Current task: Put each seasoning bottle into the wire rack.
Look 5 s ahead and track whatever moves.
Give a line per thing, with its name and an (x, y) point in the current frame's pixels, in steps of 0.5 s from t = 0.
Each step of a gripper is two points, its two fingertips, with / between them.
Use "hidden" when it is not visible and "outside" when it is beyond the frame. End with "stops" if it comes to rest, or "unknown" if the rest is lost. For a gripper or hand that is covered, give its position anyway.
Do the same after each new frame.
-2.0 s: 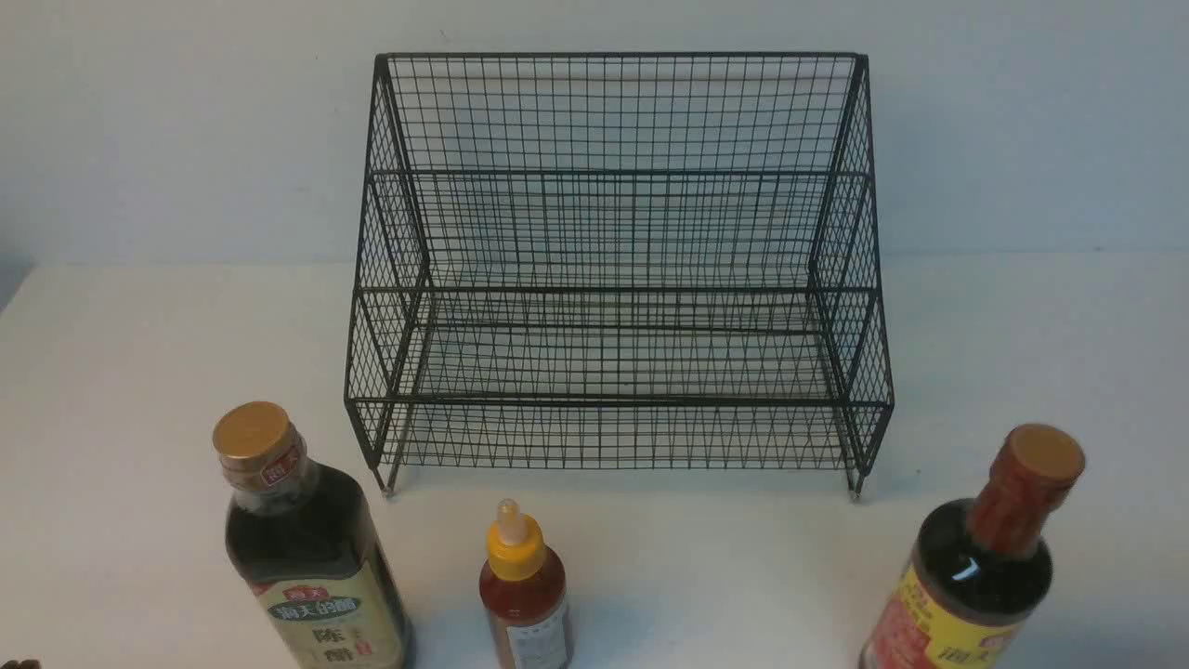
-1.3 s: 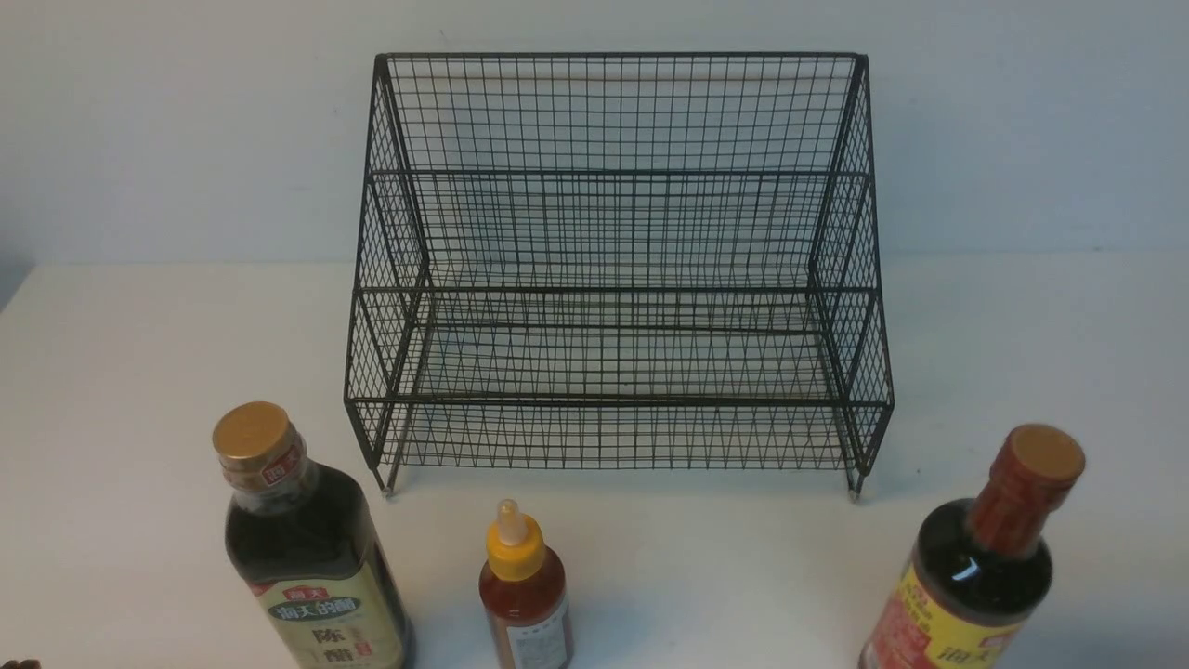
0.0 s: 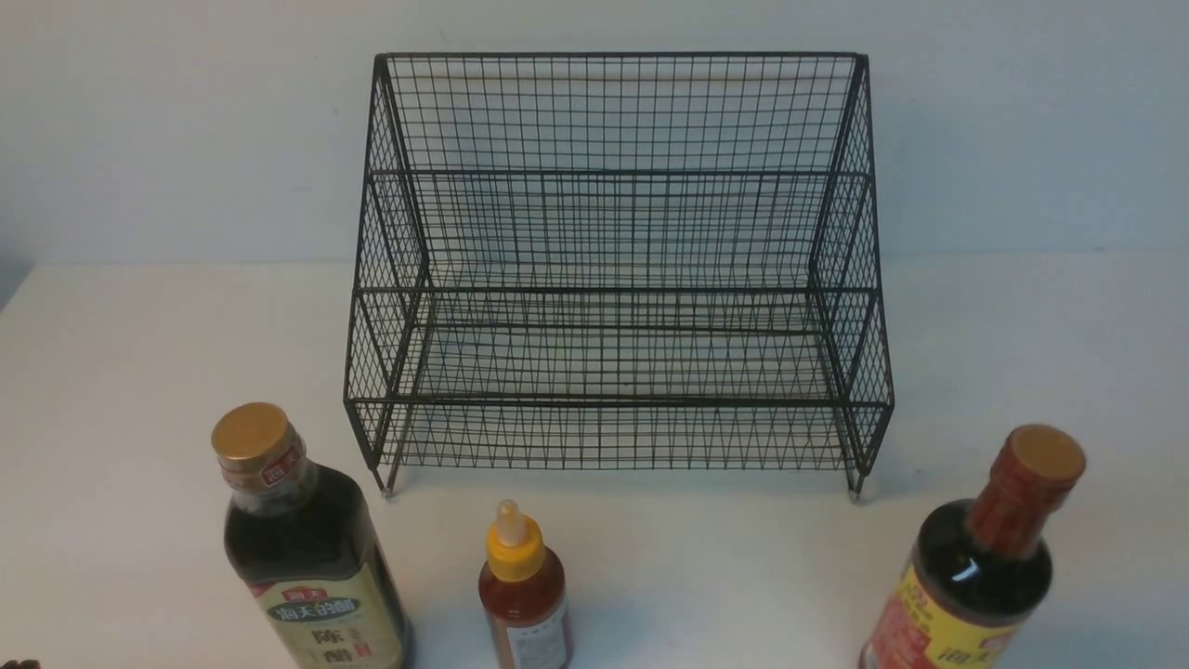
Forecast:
soy sauce bottle with red and yellow label: (968, 578) (968, 578) (968, 578) (968, 578) (968, 578) (994, 543) (1013, 262) (895, 130) (845, 168) (823, 230) (808, 243)
right gripper: outside (1133, 515)/(1169, 458) (985, 496)/(1084, 431) (969, 505)/(1070, 438) (953, 515)/(1055, 446) (1003, 457)/(1087, 394) (1046, 123)/(1111, 78) outside (840, 39)/(871, 7) (822, 109)/(865, 64) (826, 98)/(871, 57)

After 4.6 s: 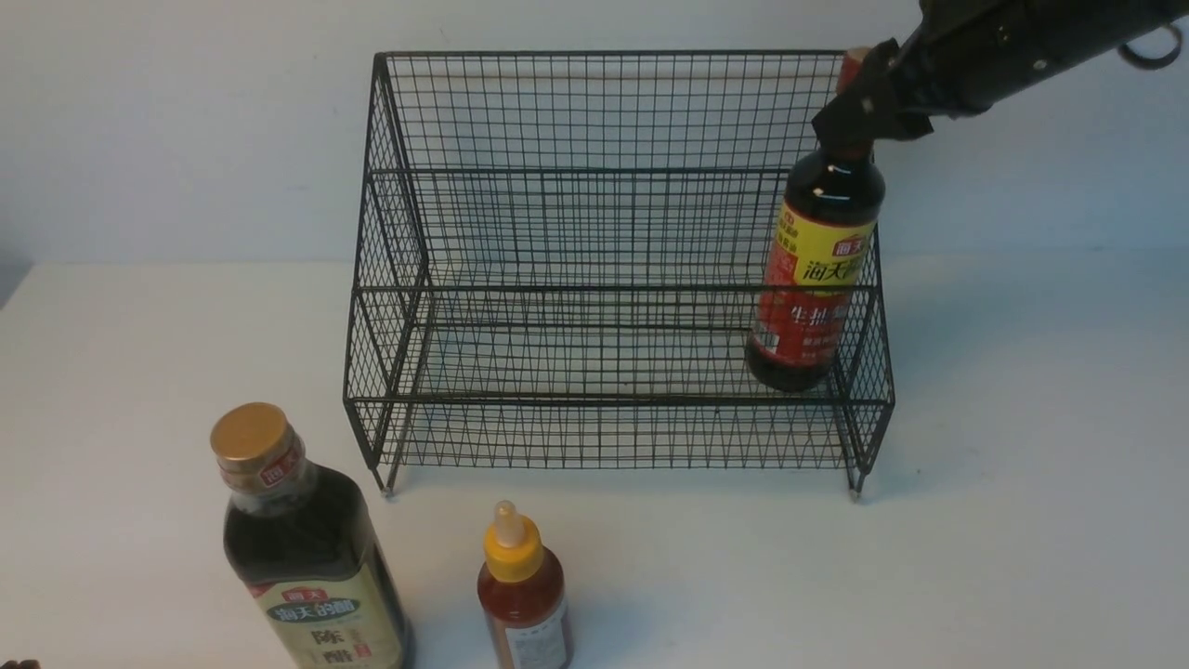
soy sauce bottle with red and yellow label: (819, 242) (806, 243) (792, 245) (778, 247) stops
right gripper: (817, 126)/(864, 78) (829, 90)/(873, 52) (840, 55)/(882, 26) (851, 19)/(892, 0) outside outside outside outside outside outside outside

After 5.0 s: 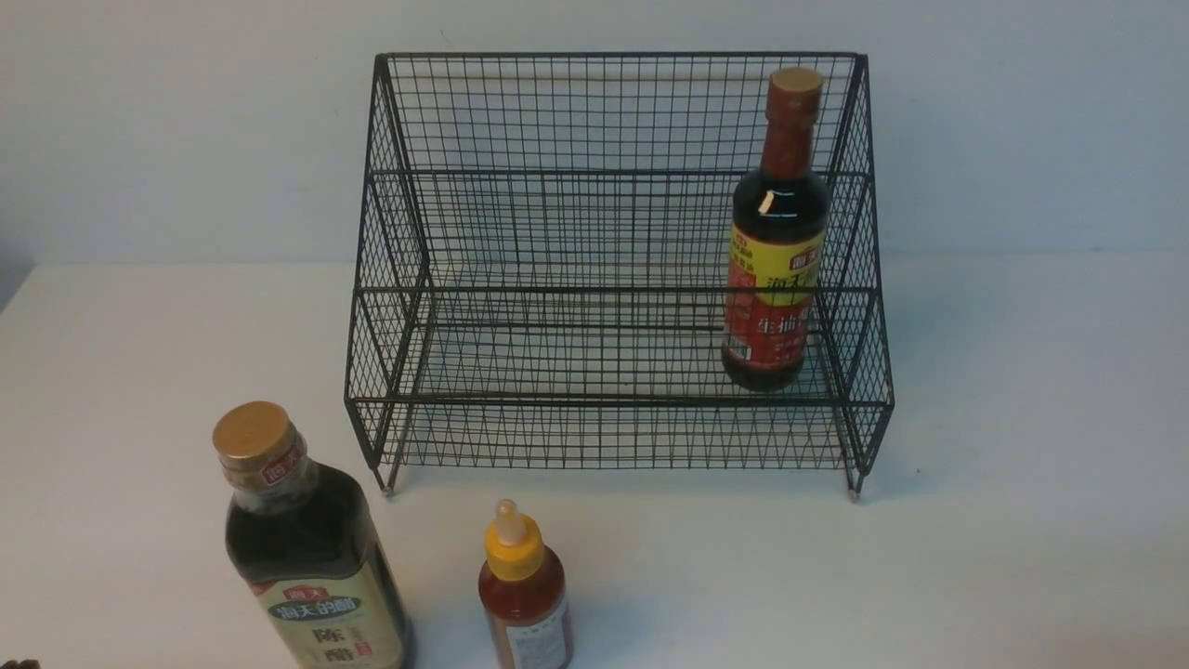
dark vinegar bottle with beige label: (312, 563) (312, 563) (312, 563) (312, 563) (312, 563) (312, 563) (312, 563) (293, 470) (270, 353) (264, 204) (314, 166)
left gripper: (35, 663)/(15, 663) (35, 663)/(15, 663) (59, 632)/(33, 629) (118, 553)/(80, 542) (176, 474)/(126, 455) (258, 460)/(185, 424) (339, 445)/(243, 393) (334, 315)/(244, 270) (309, 157)/(230, 124) (301, 0)/(232, 0) (351, 0)/(292, 0)

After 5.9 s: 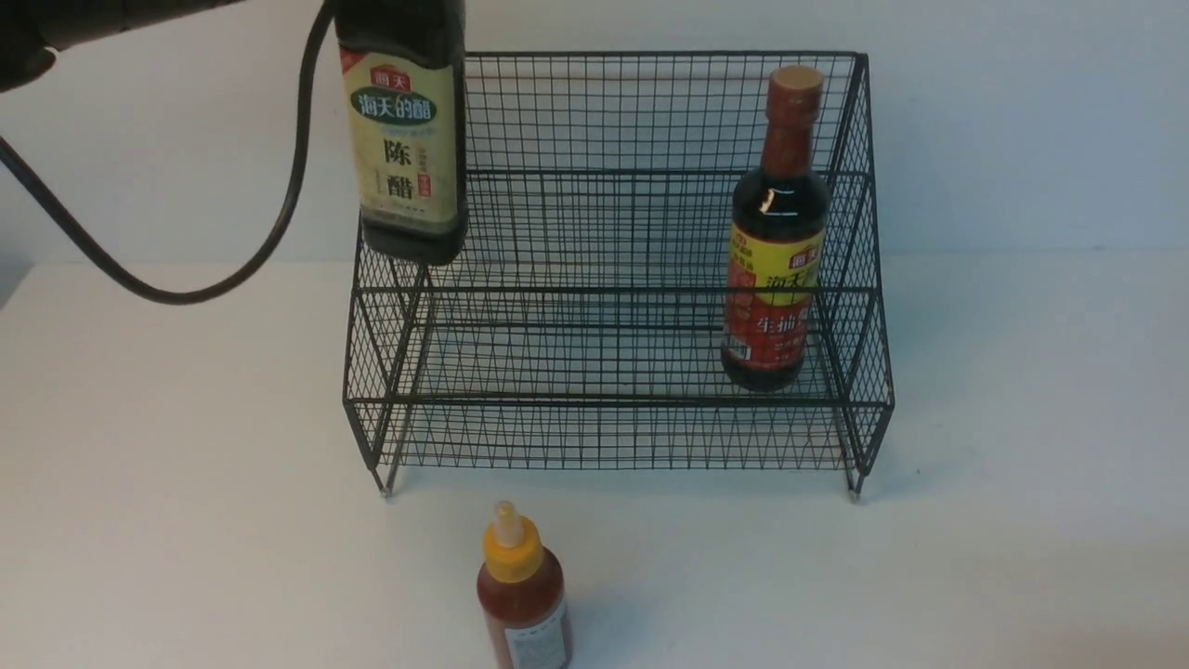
dark vinegar bottle with beige label: (403, 97) (428, 143) (441, 181) (452, 222) (457, 235) (464, 241) (475, 244) (486, 246) stops
left gripper: (442, 0)/(399, 0) (466, 1)/(427, 0) (474, 37)/(437, 27) (481, 99)/(444, 77) (485, 118)/(449, 95) (498, 117)/(458, 93) (485, 104)/(448, 76) (420, 78)/(408, 56) (294, 253)/(295, 232) (306, 584)/(306, 562) (383, 563)/(383, 541)

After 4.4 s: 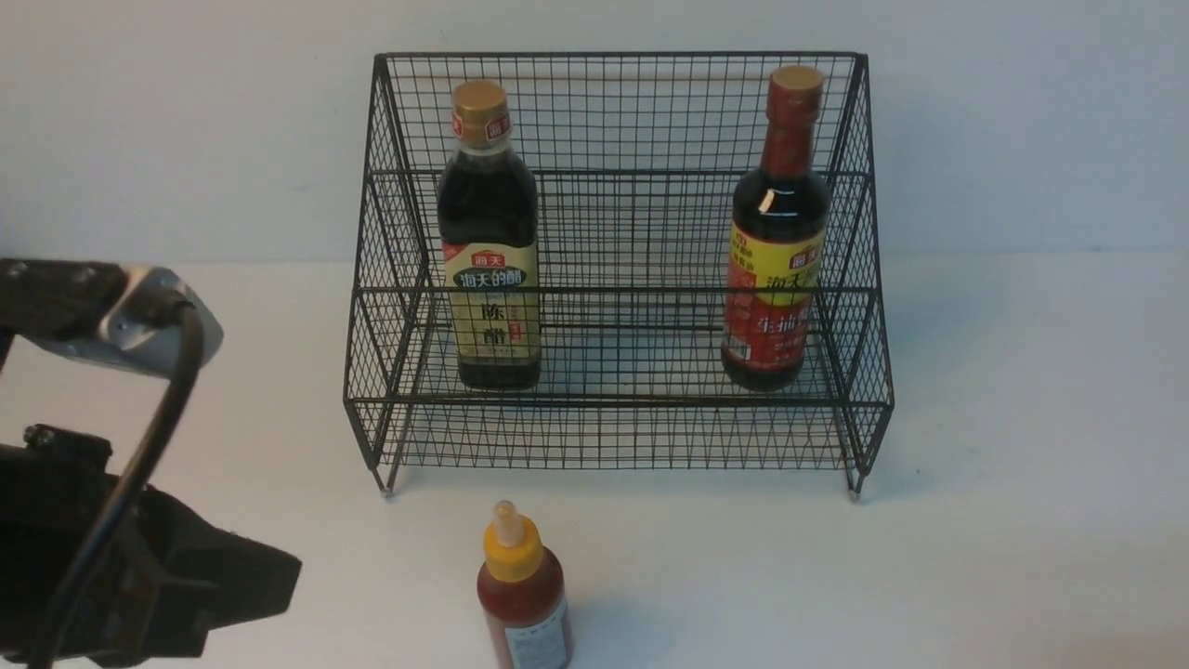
small red sauce bottle with yellow cap: (524, 600) (524, 600) (524, 600) (524, 600) (524, 600) (524, 600) (478, 500) (351, 279) (394, 284) (412, 320) (433, 349)
left gripper: (294, 589)/(294, 567) (357, 563)/(357, 541) (476, 566)/(474, 537) (533, 581)/(527, 522) (522, 598)/(568, 530) (524, 606)/(561, 567) (464, 498)/(518, 465) (396, 268)/(446, 232) (418, 251)/(468, 214) (412, 284)/(457, 251) (429, 307)/(468, 271)

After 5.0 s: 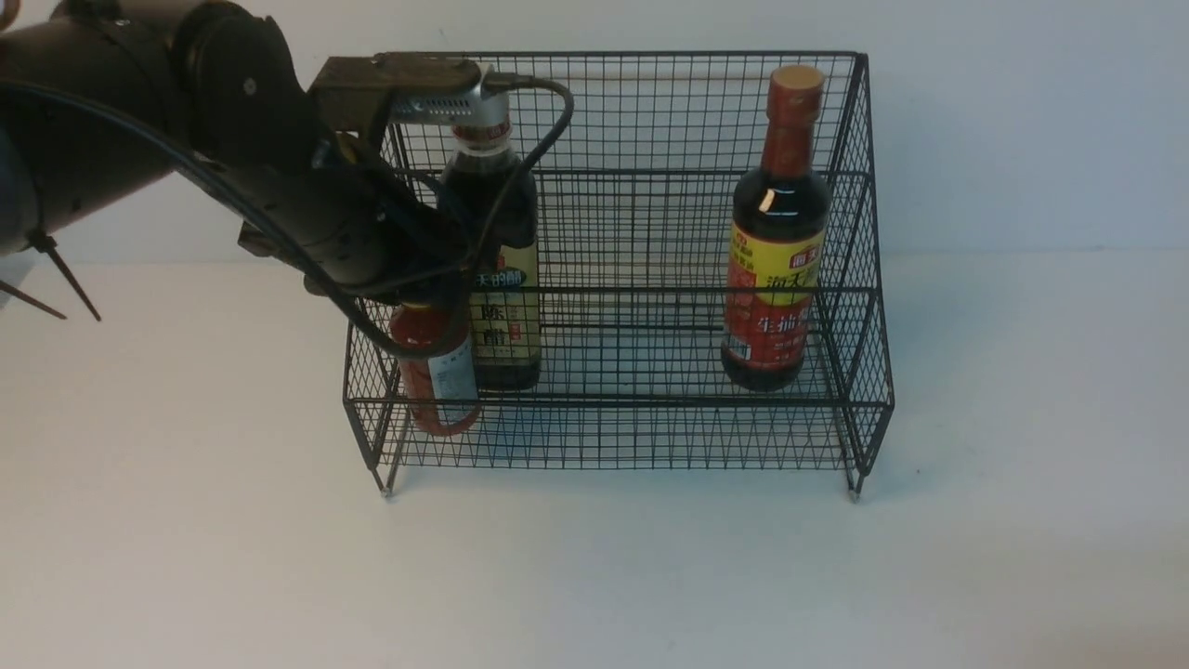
small red sauce bottle with yellow cap: (433, 349) (435, 361) (442, 368) stops
left gripper: (429, 307)/(468, 271) (437, 320)/(483, 279) (422, 270)/(456, 218) (353, 247)/(383, 182) outside (95, 600)/(82, 574) (82, 602)/(66, 579) (80, 636)/(59, 624) (68, 661)/(46, 658) (58, 663)/(35, 662) (58, 663)/(35, 662)

